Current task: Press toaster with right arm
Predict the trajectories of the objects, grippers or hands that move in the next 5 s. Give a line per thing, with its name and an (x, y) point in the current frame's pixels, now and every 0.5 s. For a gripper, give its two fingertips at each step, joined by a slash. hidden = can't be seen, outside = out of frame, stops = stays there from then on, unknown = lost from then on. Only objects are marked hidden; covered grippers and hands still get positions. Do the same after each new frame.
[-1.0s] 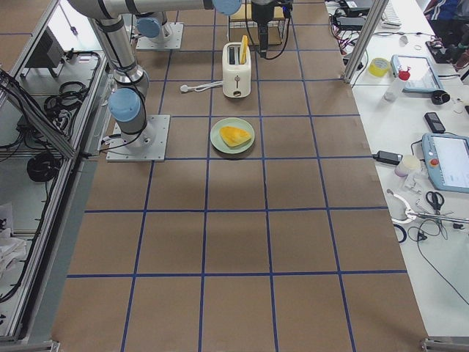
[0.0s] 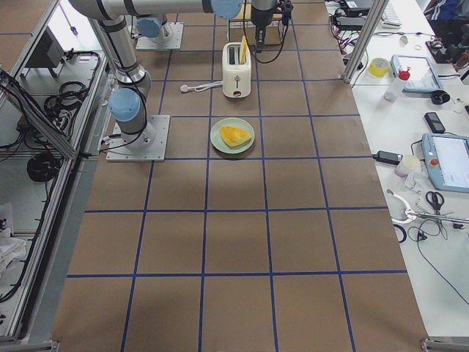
robot gripper: (259, 52)/(260, 52) (252, 57)/(253, 57) (244, 77)/(245, 77) (241, 81)/(243, 81) (239, 83)/(240, 83) (237, 80)/(238, 80) (236, 83)/(238, 83) (236, 86)/(238, 86) (238, 88)/(239, 88) (245, 86)/(247, 86) (250, 71)/(252, 71)

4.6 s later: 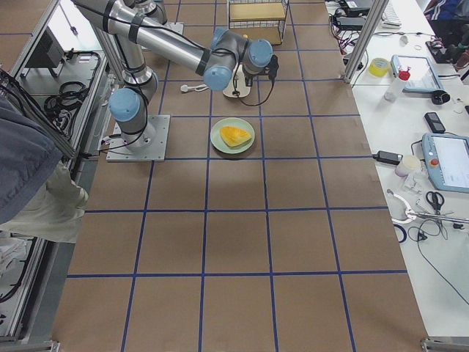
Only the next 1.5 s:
robot gripper: (247, 85)/(248, 85) (251, 67)/(253, 67) (257, 58)/(259, 58) (263, 56)/(265, 56)

